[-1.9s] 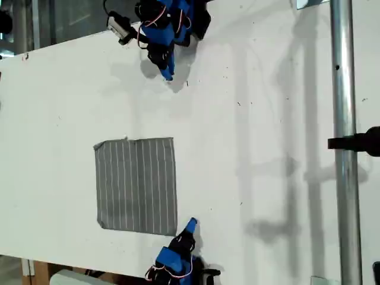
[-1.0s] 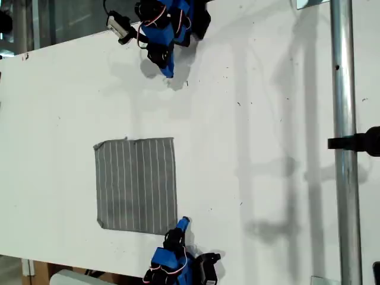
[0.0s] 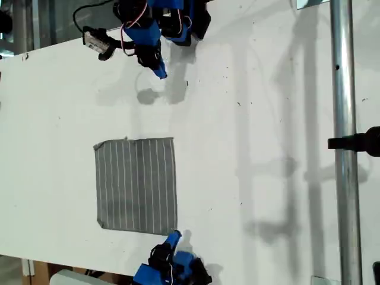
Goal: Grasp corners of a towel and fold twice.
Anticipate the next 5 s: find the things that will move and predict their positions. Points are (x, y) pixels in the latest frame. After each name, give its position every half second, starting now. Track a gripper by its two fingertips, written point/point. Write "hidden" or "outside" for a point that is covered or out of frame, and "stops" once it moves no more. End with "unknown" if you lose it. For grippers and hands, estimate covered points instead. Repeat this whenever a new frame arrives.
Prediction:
gray striped towel: (136, 186) (136, 186) (136, 186) (136, 186) (136, 186) (136, 185) (137, 180) (147, 165) (153, 158) stops
robot's left gripper: (179, 231)/(179, 231) (161, 234)/(161, 234) (161, 235)/(161, 235) (163, 235)/(163, 235) (165, 236)/(165, 236) (164, 236)/(164, 235) (164, 235)/(164, 235) (163, 222)/(163, 222) (171, 210)/(171, 209) (175, 206)/(179, 196) (176, 200)/(183, 190)
robot's right gripper: (162, 77)/(162, 77) (135, 77)/(135, 77) (135, 80)/(135, 80) (146, 116)/(139, 101) (159, 134)/(152, 119) (157, 141)/(152, 131) (159, 137)/(159, 136) (167, 122)/(167, 122) (176, 116)/(176, 115) stops

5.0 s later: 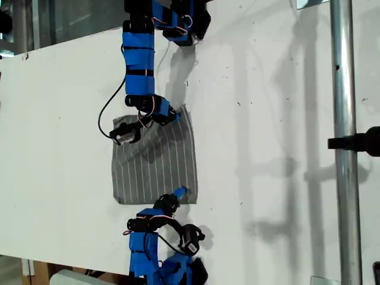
gray striped towel: (154, 157) (162, 158) (169, 158) (174, 158) (170, 161) (160, 160) (151, 159) (152, 157) (153, 155) stops
robot's left gripper: (176, 200)/(183, 190) (184, 201)/(187, 195) (184, 200)/(184, 200) (200, 208)/(200, 208) (179, 210)/(179, 210) (135, 206)/(135, 206) (150, 204)/(150, 204) (157, 208)/(157, 204) (159, 216)/(159, 207) (160, 222)/(161, 221) (172, 215)/(172, 215)
robot's right gripper: (176, 116)/(176, 116) (176, 116)/(176, 116) (176, 117)/(176, 116) (209, 111)/(208, 111) (183, 114)/(183, 113) (127, 113)/(127, 113) (149, 116)/(149, 116) (156, 115)/(156, 115) (152, 105)/(149, 94) (142, 78)/(144, 60) (150, 94)/(153, 78)

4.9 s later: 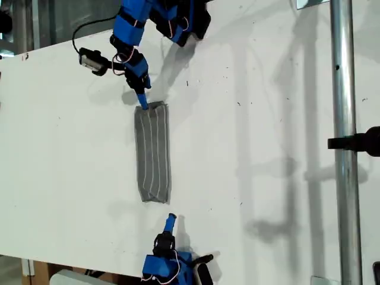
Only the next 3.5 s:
gray striped towel: (153, 152) (153, 154) (159, 128) (163, 121) (164, 125) stops
robot's left gripper: (172, 215)/(172, 215) (174, 217)/(174, 217) (174, 217)/(174, 217) (174, 217)/(174, 217) (174, 217)/(174, 217) (174, 217)/(174, 217) (178, 215)/(178, 214) (184, 219)/(184, 219)
robot's right gripper: (147, 90)/(150, 73) (149, 112)/(152, 97) (155, 101)/(155, 100) (155, 87)/(155, 87) (158, 125)/(159, 122) (128, 134)/(129, 129) (163, 82)/(163, 82) (171, 75)/(174, 71)

